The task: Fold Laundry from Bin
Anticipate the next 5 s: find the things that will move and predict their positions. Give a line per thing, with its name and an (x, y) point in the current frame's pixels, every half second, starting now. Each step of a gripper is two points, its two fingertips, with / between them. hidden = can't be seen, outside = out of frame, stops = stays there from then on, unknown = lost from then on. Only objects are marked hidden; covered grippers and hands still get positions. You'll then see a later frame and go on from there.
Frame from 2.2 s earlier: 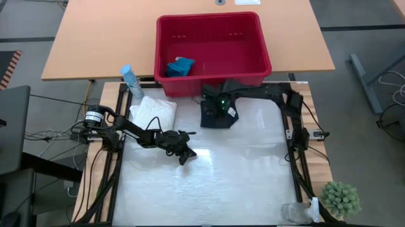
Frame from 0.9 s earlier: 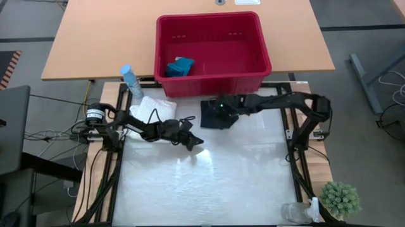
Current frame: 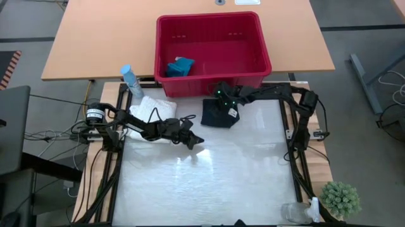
dark navy cloth: (220, 113) (215, 120) (214, 145) stops
robot's left gripper: (204, 140)/(204, 140) (204, 143)/(204, 143) (202, 153)/(202, 153) (205, 137)/(205, 137) (205, 128)/(206, 130) (204, 131)/(204, 132) (209, 131)/(208, 133) stops
robot's right gripper: (215, 108)/(216, 106) (213, 121)/(213, 120) (207, 140)/(208, 139) (229, 133)/(230, 130) (226, 140)/(228, 134) (221, 143)/(222, 139) (220, 139)/(221, 135) (219, 137)/(219, 132) (217, 134)/(216, 127) (217, 138)/(215, 133) (220, 136)/(220, 136)

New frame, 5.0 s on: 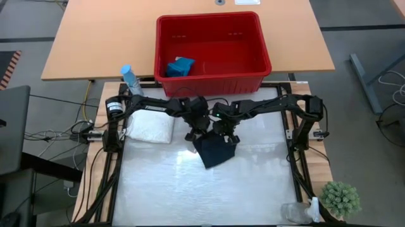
robot's left gripper: (207, 133)/(206, 135) (210, 129)/(209, 131) (212, 131)/(209, 135) (212, 134)/(209, 138) (212, 135)/(209, 139) (212, 135)/(210, 139) (212, 138)/(211, 139) (208, 139)/(208, 139) (205, 139)/(205, 139) (204, 146)/(204, 146) (203, 151)/(203, 151)
robot's right gripper: (220, 136)/(220, 136) (220, 136)/(219, 135) (221, 137)/(220, 135) (221, 137)/(220, 135) (221, 137)/(220, 135) (221, 136)/(220, 135) (221, 136)/(220, 135) (220, 134)/(220, 134) (217, 129)/(217, 128) stops

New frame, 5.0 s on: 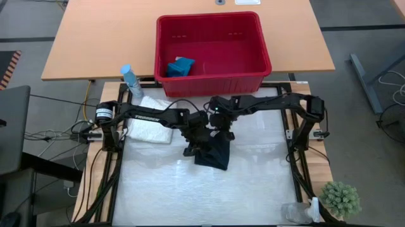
dark navy cloth: (213, 149) (213, 149) (212, 150) (211, 151) (209, 153) (204, 156) (199, 159) (196, 160) stops
robot's left gripper: (203, 151)/(203, 151) (204, 151)/(204, 151) (201, 156)/(201, 156) (201, 156)/(201, 156) (201, 157)/(201, 157) (199, 162)/(199, 162) (198, 166)/(198, 166) (196, 161)/(196, 161) (194, 160)/(192, 166) (191, 153)/(188, 161) (187, 137)/(187, 147)
robot's right gripper: (215, 130)/(215, 129) (223, 151)/(223, 149) (216, 160)/(218, 155) (212, 161)/(215, 154) (210, 154)/(211, 153) (207, 148)/(207, 147) (201, 157)/(201, 156) (200, 157)/(200, 156) (200, 157)/(200, 157) (201, 163)/(202, 162) (194, 160)/(194, 159)

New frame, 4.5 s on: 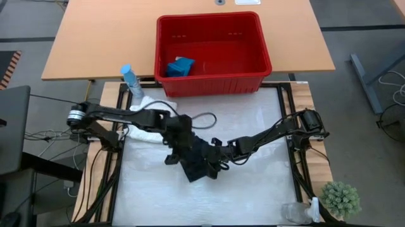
robot's left gripper: (191, 153)/(188, 161) (187, 137)/(187, 147) (177, 146)/(178, 155) (175, 160)/(178, 167) (182, 165)/(184, 170) (185, 164)/(187, 170) (185, 164)/(188, 170) (183, 168)/(185, 173) (188, 152)/(190, 158) (189, 158)/(191, 164) (188, 160)/(190, 166)
robot's right gripper: (201, 163)/(202, 162) (194, 160)/(194, 159) (192, 163)/(192, 162) (190, 163)/(191, 162) (190, 163)/(191, 162) (191, 165)/(191, 164) (192, 169)/(192, 169) (193, 174)/(194, 170) (194, 176)/(194, 169) (195, 178)/(195, 171) (207, 171)/(209, 165)

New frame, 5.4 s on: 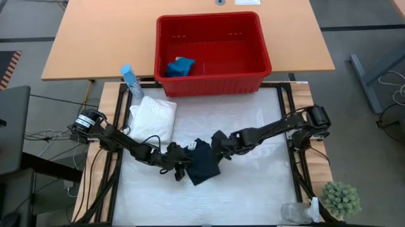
dark navy cloth: (199, 161) (200, 161) (200, 161) (200, 161) (197, 159) (195, 151) (184, 134) (172, 116) (162, 106) (149, 108) (143, 108)
robot's left gripper: (188, 159)/(190, 165) (188, 159)/(190, 165) (188, 158)/(190, 164) (189, 156)/(192, 162) (187, 156)/(189, 162) (174, 149)/(176, 155) (166, 139)/(167, 144) (158, 128)/(157, 133) (153, 123)/(152, 127) (148, 121)/(146, 126) (148, 118)/(146, 123)
robot's right gripper: (211, 155)/(216, 151) (208, 157)/(216, 152) (204, 161)/(211, 157) (210, 159)/(210, 158) (203, 154)/(204, 154) (196, 151)/(196, 151) (182, 129)/(183, 129) (174, 113)/(174, 112) (155, 102)/(156, 102) (142, 105)/(143, 105) (142, 101)/(143, 101)

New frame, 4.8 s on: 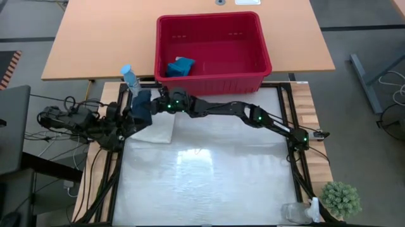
dark navy cloth: (142, 108) (144, 109) (145, 115) (148, 117) (153, 116) (156, 118) stops
robot's left gripper: (148, 120)/(146, 125) (148, 118)/(146, 123) (148, 117)/(147, 122) (150, 118)/(151, 122) (150, 119)/(153, 121) (153, 128)/(158, 131) (148, 130)/(153, 132) (153, 131)/(157, 133) (147, 113)/(152, 115) (147, 120)/(152, 122) (147, 119)/(152, 121)
robot's right gripper: (141, 104)/(142, 104) (144, 104)/(144, 104) (142, 99)/(142, 98) (147, 118)/(147, 118) (160, 116)/(162, 115) (163, 121)/(165, 120) (167, 118)/(169, 116) (173, 113)/(175, 111) (168, 112)/(169, 109) (169, 111)/(170, 108) (168, 115)/(169, 112)

